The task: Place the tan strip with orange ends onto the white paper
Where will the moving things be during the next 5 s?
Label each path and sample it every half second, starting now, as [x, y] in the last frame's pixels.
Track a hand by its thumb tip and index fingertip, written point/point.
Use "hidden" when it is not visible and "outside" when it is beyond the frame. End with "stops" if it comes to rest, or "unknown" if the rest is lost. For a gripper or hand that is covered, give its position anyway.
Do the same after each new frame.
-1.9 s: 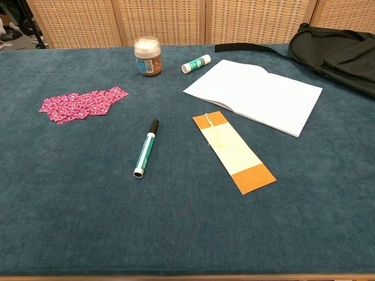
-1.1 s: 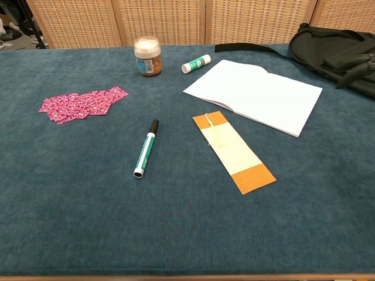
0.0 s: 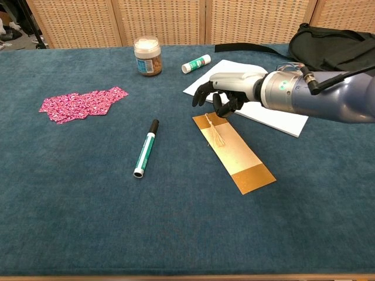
tan bookmark with orange ends: [233, 150] [233, 151] [242, 164] [247, 171] stops
silver and black robot hand: [216, 94]/[200, 105] [222, 104]/[207, 114] [248, 111]/[231, 125] [269, 125]/[243, 127] [299, 158]/[239, 135] [300, 169]/[230, 171] [285, 175]/[221, 191] [281, 181]/[227, 195] [281, 185]/[232, 196] [279, 187]/[234, 199] [276, 185]/[234, 198]

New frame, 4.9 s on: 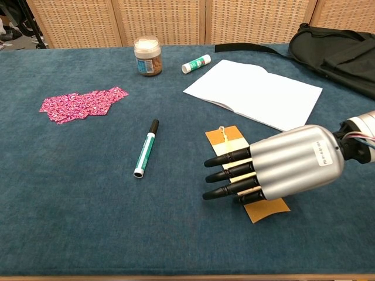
tan bookmark with orange ends: [246, 172] [244, 160] [233, 113] [248, 63] [257, 75] [266, 82] [268, 88] [271, 94] [269, 95] [268, 96] [272, 95]
silver and black robot hand: [277, 188]/[234, 201] [275, 174]/[232, 186] [258, 128]/[214, 130] [261, 80]/[226, 69] [265, 93]/[238, 80] [274, 98]/[248, 85] [276, 103]/[249, 91] [278, 108]/[251, 97] [275, 109]/[248, 98] [273, 109]/[246, 99] [279, 110]/[247, 96]

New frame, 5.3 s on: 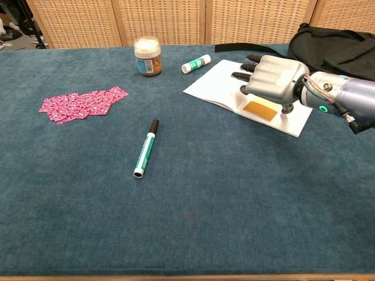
tan bookmark with orange ends: [275, 95] [275, 95] [275, 95] [275, 95] [274, 95] [269, 95] [265, 94] stops
silver and black robot hand: [283, 111]/[245, 94] [257, 102]/[235, 90] [280, 89]/[254, 96] [293, 93]/[265, 91] [294, 102]/[266, 99] [288, 105]/[260, 101] [285, 104]/[255, 100] [288, 102]/[258, 99] [288, 100]/[258, 98] [286, 94]/[256, 94] [294, 82]/[262, 66]

